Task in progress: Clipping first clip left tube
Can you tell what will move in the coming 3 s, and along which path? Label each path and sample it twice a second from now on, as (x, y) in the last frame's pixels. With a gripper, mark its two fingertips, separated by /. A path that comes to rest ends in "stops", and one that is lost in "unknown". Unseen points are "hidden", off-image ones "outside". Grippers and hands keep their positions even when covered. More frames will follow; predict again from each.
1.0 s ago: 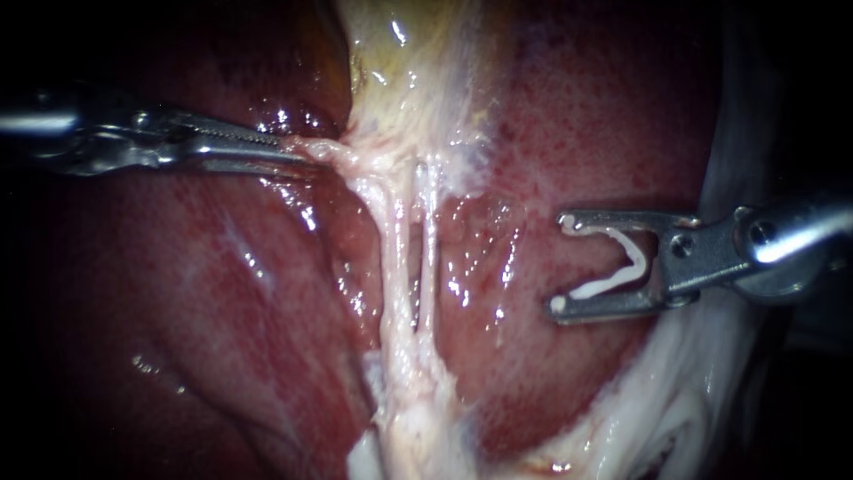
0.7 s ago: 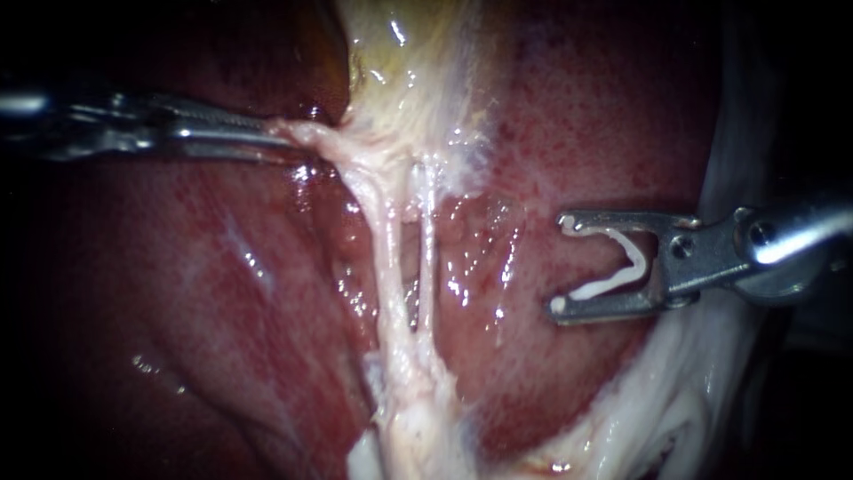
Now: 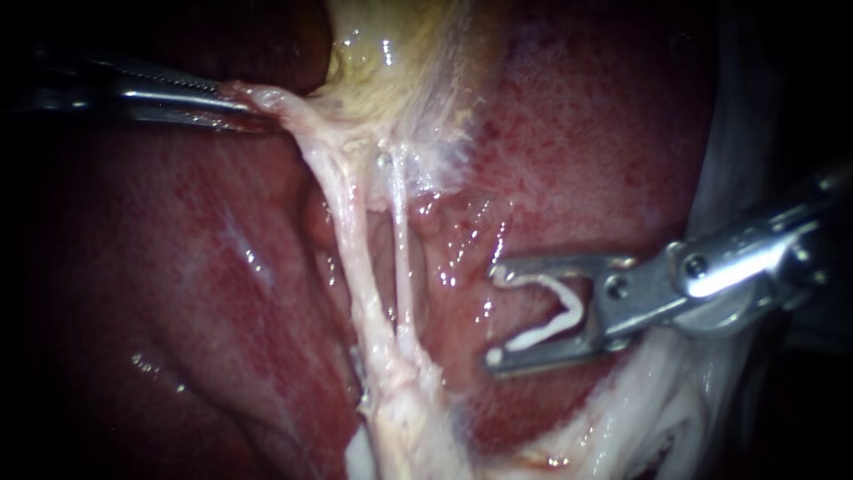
white surgical clip: (541, 315) (426, 327) (424, 337) (383, 356) (363, 374) (361, 385) (359, 383)
right gripper: (493, 272)/(489, 363) (385, 291)/(371, 372) (389, 308)/(375, 380) (337, 327)/(332, 399) (314, 342)/(307, 419) (309, 360)/(301, 424) (306, 377)/(303, 402)

